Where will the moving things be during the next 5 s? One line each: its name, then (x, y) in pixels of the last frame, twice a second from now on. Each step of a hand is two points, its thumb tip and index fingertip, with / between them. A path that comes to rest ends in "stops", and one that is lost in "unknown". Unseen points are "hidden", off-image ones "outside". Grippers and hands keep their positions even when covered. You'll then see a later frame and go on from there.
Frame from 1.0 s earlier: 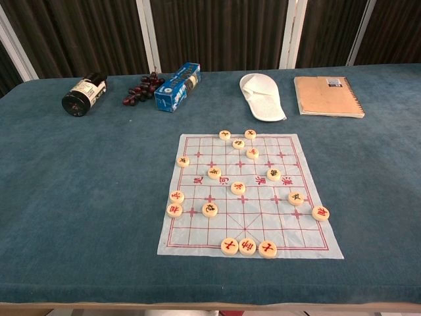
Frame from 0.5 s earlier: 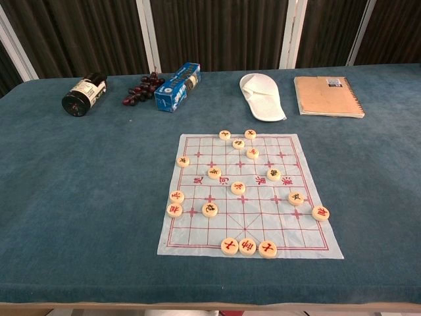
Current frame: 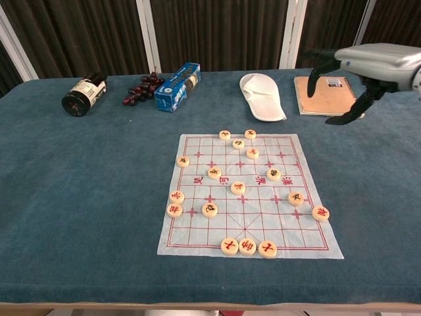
round wooden chess piece with red character: (253, 153) (253, 153) (253, 153) (253, 153) (253, 153) (254, 152) (258, 152) (276, 160) (276, 169) (272, 172) (272, 172)
right robot hand: (326, 122)/(310, 96) (276, 138)/(268, 126) (266, 155)/(256, 141) (259, 158)/(250, 145) (254, 159)/(247, 149) (254, 156)/(249, 148) (259, 157)/(252, 148) (279, 165)/(269, 156) (280, 174)/(269, 164) (291, 168)/(273, 147) (339, 144)/(303, 86)

